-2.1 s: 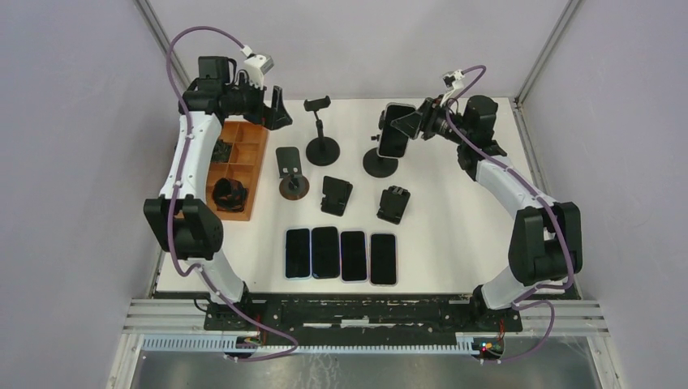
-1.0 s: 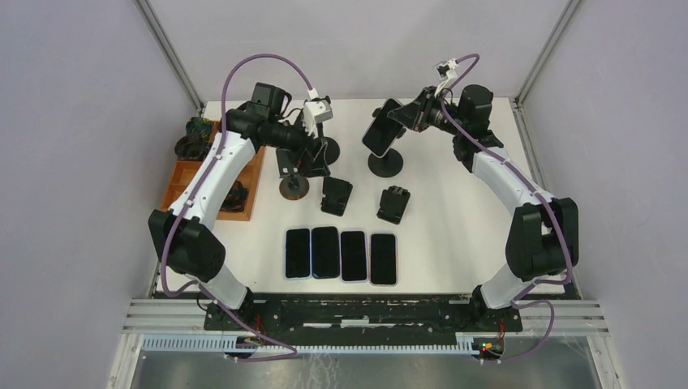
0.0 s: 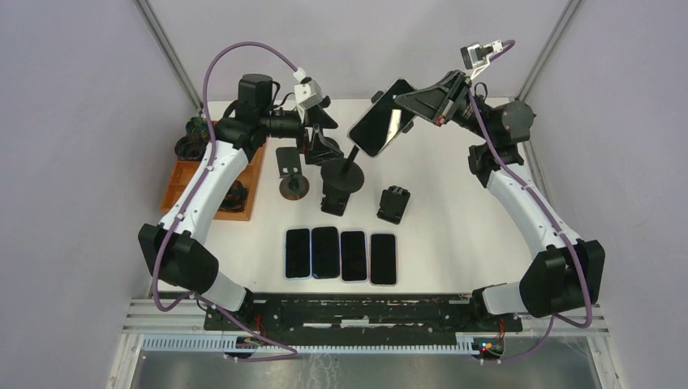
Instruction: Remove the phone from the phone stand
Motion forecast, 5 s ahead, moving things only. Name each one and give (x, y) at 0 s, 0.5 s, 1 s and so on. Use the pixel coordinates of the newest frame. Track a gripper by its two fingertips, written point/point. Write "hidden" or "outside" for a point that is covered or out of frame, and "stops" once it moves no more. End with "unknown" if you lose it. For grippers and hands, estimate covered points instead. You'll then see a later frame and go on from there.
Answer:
black smartphone: (383, 117) (357, 152) (348, 168) (349, 181) (347, 182) (344, 190) (345, 198) (358, 173) (398, 165) (413, 219) (415, 248)
black round-base phone stand: (361, 146) (340, 182) (335, 194) (333, 201) (333, 201) (333, 212) (329, 223) (323, 233) (325, 225) (338, 202) (341, 194)
robot's left gripper: (339, 127)/(344, 154) (358, 148)/(354, 175) (352, 170)/(350, 179) (346, 177)/(344, 187) (345, 178)/(343, 188) (342, 191)/(338, 201) (338, 201)/(334, 212) (334, 208)/(330, 219) (327, 206)/(323, 217) (340, 174)/(338, 185) (342, 169)/(341, 181)
robot's right gripper: (397, 96)/(396, 96) (368, 130)/(367, 130) (356, 143)/(355, 142) (360, 159)/(358, 154) (352, 166)/(350, 161) (347, 171)/(346, 169) (348, 176)/(346, 174) (367, 153)/(365, 151) (409, 128)/(409, 127) (418, 217)/(420, 217) (415, 236)/(417, 236)

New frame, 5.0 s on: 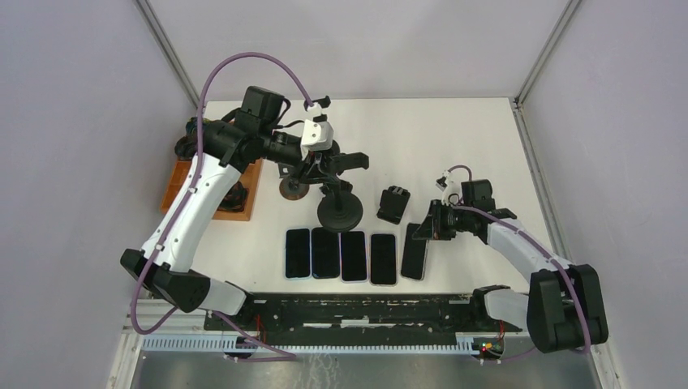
black round-base phone stand: (341, 193) (340, 197) (339, 201) (331, 209) (326, 216) (325, 217) (327, 210) (340, 182) (367, 140) (372, 136) (372, 129)
robot's left gripper: (342, 169)/(341, 181) (342, 172)/(341, 183) (341, 177)/(340, 188) (337, 189)/(335, 200) (332, 196)/(329, 207) (331, 196)/(328, 207) (331, 194)/(328, 205) (337, 165)/(335, 200) (324, 142)/(336, 175) (314, 141)/(330, 172) (312, 149)/(328, 179)
robot's right gripper: (414, 236)/(417, 236) (414, 226)/(428, 227) (401, 165)/(420, 155) (348, 199)/(354, 182) (340, 199)/(341, 192) (336, 202)/(339, 192) (333, 200)/(335, 196) (352, 157)/(355, 154) (370, 119)/(374, 117) (369, 114)/(374, 113) (370, 113)/(375, 111)

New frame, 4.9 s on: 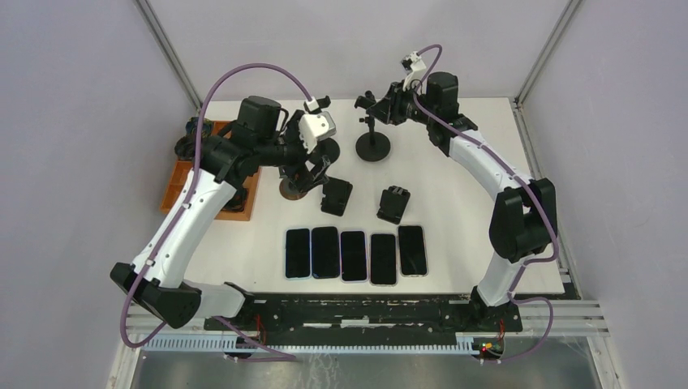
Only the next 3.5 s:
robot's left gripper: (313, 149)/(329, 179) (311, 145)/(329, 174) (270, 124)/(296, 144) (271, 185)/(294, 198) (265, 184)/(289, 194) (256, 184)/(281, 191) (250, 180)/(277, 184) (249, 180)/(276, 184)
robot's right gripper: (370, 110)/(374, 108) (371, 118)/(392, 111) (413, 120)/(443, 112) (460, 199)/(493, 204) (478, 209)/(509, 219) (483, 191)/(515, 203) (473, 188)/(506, 193) (471, 187)/(504, 192)

